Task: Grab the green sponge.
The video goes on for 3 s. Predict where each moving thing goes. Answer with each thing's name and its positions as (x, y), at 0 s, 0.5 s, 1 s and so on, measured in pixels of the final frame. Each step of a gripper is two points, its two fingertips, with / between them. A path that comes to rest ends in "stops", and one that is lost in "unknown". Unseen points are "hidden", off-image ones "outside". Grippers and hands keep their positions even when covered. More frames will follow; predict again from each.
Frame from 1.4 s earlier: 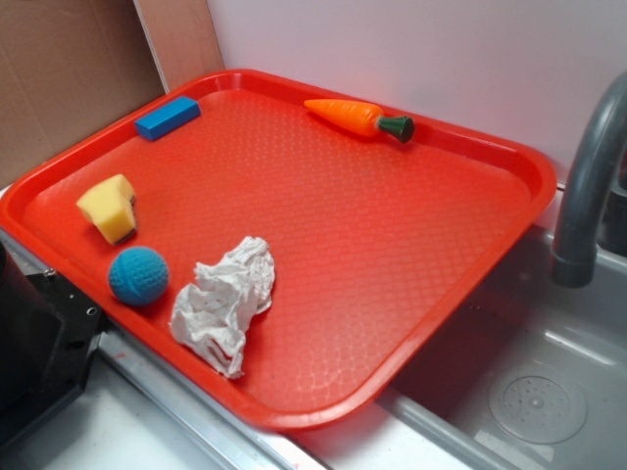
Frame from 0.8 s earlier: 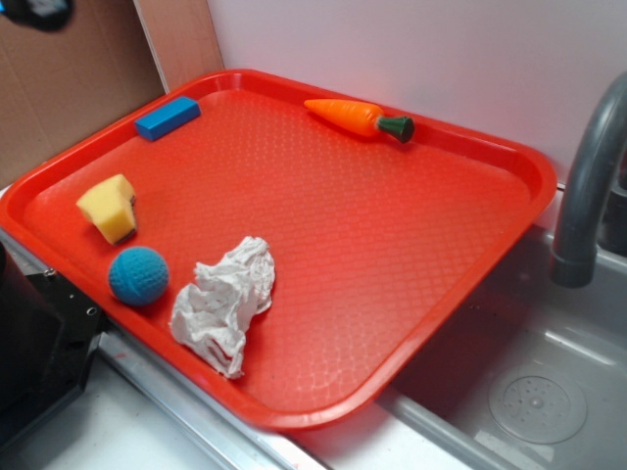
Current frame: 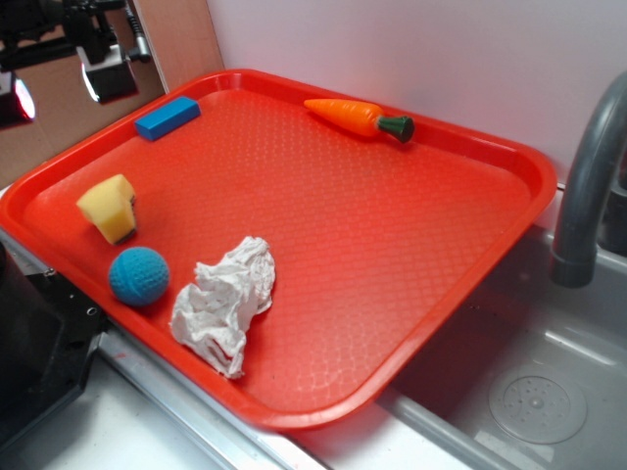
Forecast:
yellow and green sponge: (110, 208) (110, 208) (112, 211) (116, 204) (111, 188) (118, 84) (161, 27)
robot's right gripper: (35, 124)/(118, 101) (33, 171)/(112, 149) (75, 233)/(150, 220) (104, 218)/(158, 218) (118, 190)/(145, 197) (142, 78)/(160, 86) (188, 12)/(208, 22)

